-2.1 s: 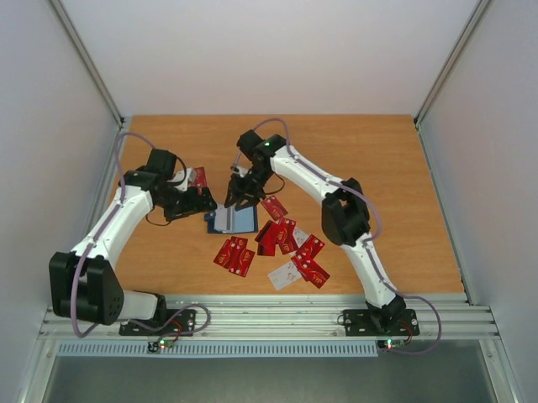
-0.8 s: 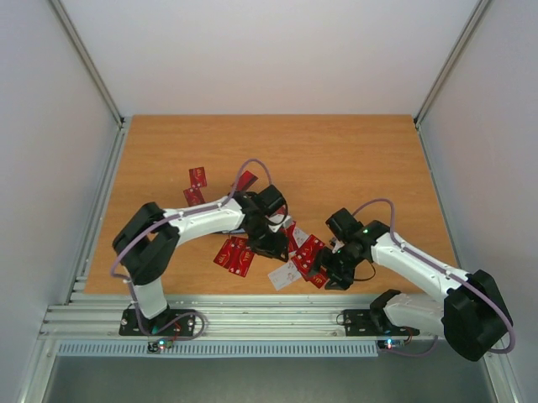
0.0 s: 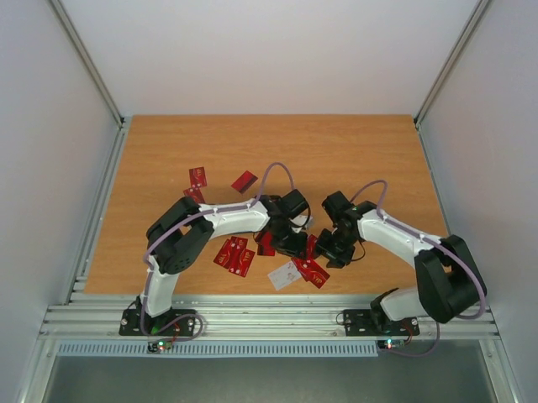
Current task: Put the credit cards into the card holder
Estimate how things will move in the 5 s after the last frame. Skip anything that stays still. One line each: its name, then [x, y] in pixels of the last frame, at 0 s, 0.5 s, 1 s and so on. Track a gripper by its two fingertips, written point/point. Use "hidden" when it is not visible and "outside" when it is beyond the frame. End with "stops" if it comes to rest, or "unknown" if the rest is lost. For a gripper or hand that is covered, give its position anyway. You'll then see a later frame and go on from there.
red VIP card: [315, 274] [312, 274] [306, 277] [306, 282] [306, 284] [306, 285] [306, 286] [300, 279] [298, 274] [295, 260] [293, 246]
red VIP card: [304, 266] [305, 267] [304, 269] [305, 271] [305, 273] [305, 274] [305, 275] [302, 273] [300, 270] [296, 257] [292, 245]
red VIP card: [309, 249] [309, 249] [309, 251] [309, 254] [308, 256] [308, 257] [308, 258] [307, 257] [306, 256] [302, 259] [298, 263]
white card: [284, 275] [283, 275] [279, 275] [278, 277] [277, 277] [277, 277] [277, 277] [273, 276] stops
robot's left gripper: [299, 257]/[306, 259] [298, 260]/[304, 261] [300, 264]/[305, 266] [300, 271]/[305, 273] [299, 274]/[304, 275] [299, 275]/[304, 277] [299, 276]/[304, 277] [299, 276]/[304, 277] [300, 276]/[304, 277] [296, 270]/[300, 270] [293, 264]/[297, 263]
robot's right gripper: [315, 258]/[327, 265] [313, 262]/[320, 266] [307, 274]/[314, 278] [310, 277]/[322, 284] [302, 283]/[319, 294] [303, 288]/[321, 299] [302, 288]/[316, 298] [299, 286]/[308, 294] [298, 281]/[306, 287] [297, 275]/[299, 277] [295, 270]/[295, 270]

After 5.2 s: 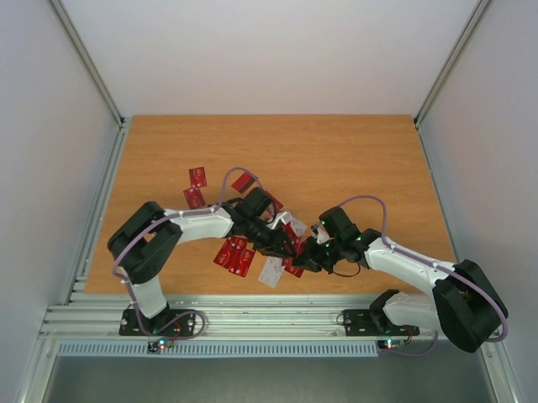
red VIP card: [292, 241] [285, 231] [271, 206] [261, 185] [258, 183] [255, 184] [254, 186] [252, 186] stops
red VIP card: [291, 240] [284, 231] [269, 206] [259, 185] [256, 183] [255, 184] [254, 186] [252, 186] stops
robot's left gripper: [289, 255]/[295, 254] [258, 221]/[269, 219] [239, 194]/[245, 188] [243, 174]/[243, 168] [240, 168]/[243, 164] [244, 163]/[245, 159] stops
robot's right gripper: [294, 264]/[294, 265] [289, 253]/[289, 253] [275, 224]/[275, 224] [266, 203]/[267, 203] [264, 203]/[264, 203] [263, 204]/[263, 205] [262, 204]/[262, 205] stops

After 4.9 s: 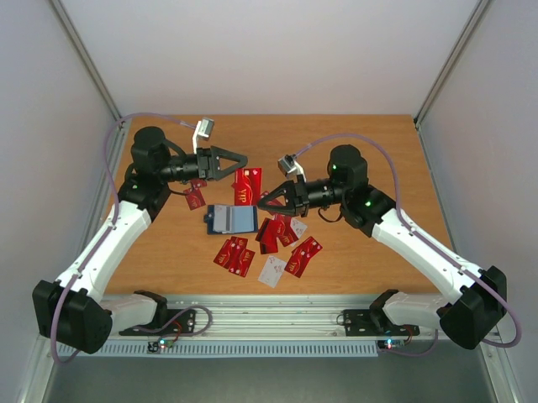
red VIP card: [248, 186] [246, 183] [248, 185] [249, 187] [248, 187] [248, 188] [246, 189] [245, 187] [245, 182] [254, 185] [266, 195]
red VIP card: [248, 186] [246, 183] [248, 185] [249, 187] [248, 187] [248, 188] [246, 189] [245, 187] [245, 182] [254, 185] [236, 237]
robot's left gripper: [245, 162]/[246, 159] [246, 164]/[246, 162] [239, 162]/[243, 161] [241, 160]/[243, 160] [243, 162]/[244, 161] [243, 161]/[244, 161] [243, 165]/[245, 165] [244, 168]/[246, 169] [247, 174]/[247, 174] [254, 178]/[255, 178] [270, 193]/[270, 193]
robot's right gripper: [258, 206]/[258, 206] [257, 203]/[257, 203] [259, 207]/[259, 207] [259, 208]/[259, 208] [259, 208]/[259, 208] [259, 207]/[259, 207] [257, 206]/[257, 207] [256, 204]/[257, 204] [255, 200]/[255, 200] [261, 203]/[264, 206] [280, 226]/[293, 233]

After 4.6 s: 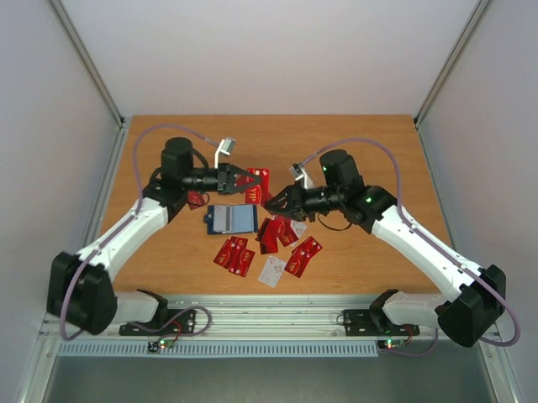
red VIP card: [257, 186] [267, 195] [268, 186] [269, 179] [267, 173] [260, 176] [241, 197] [229, 216] stops
red VIP card: [257, 186] [233, 243] stops
robot's left gripper: [260, 180]/[260, 180] [271, 189]/[271, 189] [272, 180]/[272, 180] [271, 178]/[273, 173] [265, 176]/[266, 173] [264, 174]/[264, 174] [231, 199]/[232, 199] [227, 221]/[227, 221] [223, 218]/[224, 218] stops
robot's right gripper: [266, 206]/[270, 209] [277, 222]/[293, 230] [268, 197]/[276, 205] [266, 188]/[266, 188] [265, 181]/[265, 181] [263, 177]/[264, 185] [262, 192]/[273, 200] [263, 203]/[274, 209] [257, 203]/[266, 208] [252, 204]/[261, 208] [251, 206]/[258, 210]

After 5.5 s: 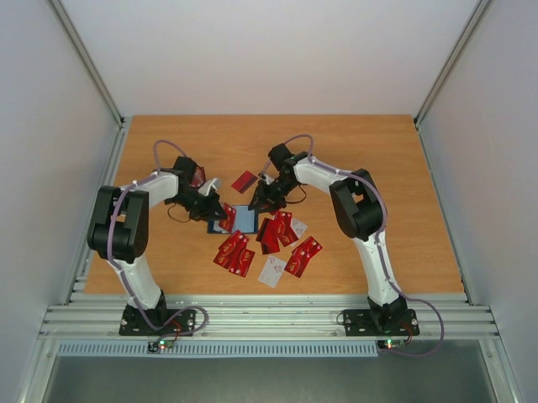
blue card holder: [232, 219] [232, 219] [232, 219] [232, 219] [231, 219] [231, 219] [227, 219] [222, 220] [218, 221] [218, 221] [222, 219]
robot's left gripper: [226, 217]/[226, 217] [227, 219]/[227, 218] [229, 218]/[229, 218] [230, 217]/[230, 217] [233, 216]/[233, 215] [236, 217]/[237, 217] [234, 221]/[238, 217] [226, 222]/[236, 217] [218, 223]/[237, 215] [217, 225]/[236, 218] [223, 223]/[236, 218]
robot's right gripper: [249, 209]/[255, 213] [248, 210]/[254, 213] [248, 209]/[253, 212] [248, 209]/[253, 212] [248, 210]/[253, 212] [248, 211]/[253, 213] [250, 213]/[256, 215] [253, 214]/[259, 217] [247, 214]/[253, 217] [240, 219]/[246, 221] [241, 222]/[244, 223]

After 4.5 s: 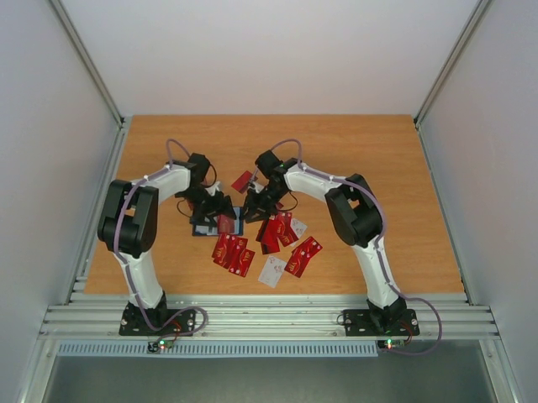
red VIP card: [226, 222] [230, 220] [232, 217] [231, 215] [232, 215] [233, 214] stops
blue card holder: [218, 221] [222, 219] [224, 215] stops
robot's left gripper: [217, 225]/[236, 218] [223, 223]/[236, 218] [225, 216]/[238, 212] [225, 216]/[239, 213] [224, 215]/[239, 214] [226, 213]/[241, 212] [227, 206]/[242, 205] [227, 208]/[241, 207] [230, 208]/[243, 206] [235, 204]/[248, 201] [225, 201]/[233, 199]
robot's right gripper: [241, 219]/[246, 221] [241, 222]/[244, 223] [241, 220]/[243, 221] [239, 218]/[243, 219] [240, 217]/[245, 218] [247, 213]/[251, 213] [248, 211]/[252, 212] [248, 212]/[251, 213] [247, 213]/[251, 213] [249, 211]/[252, 212] [247, 207]/[250, 209]

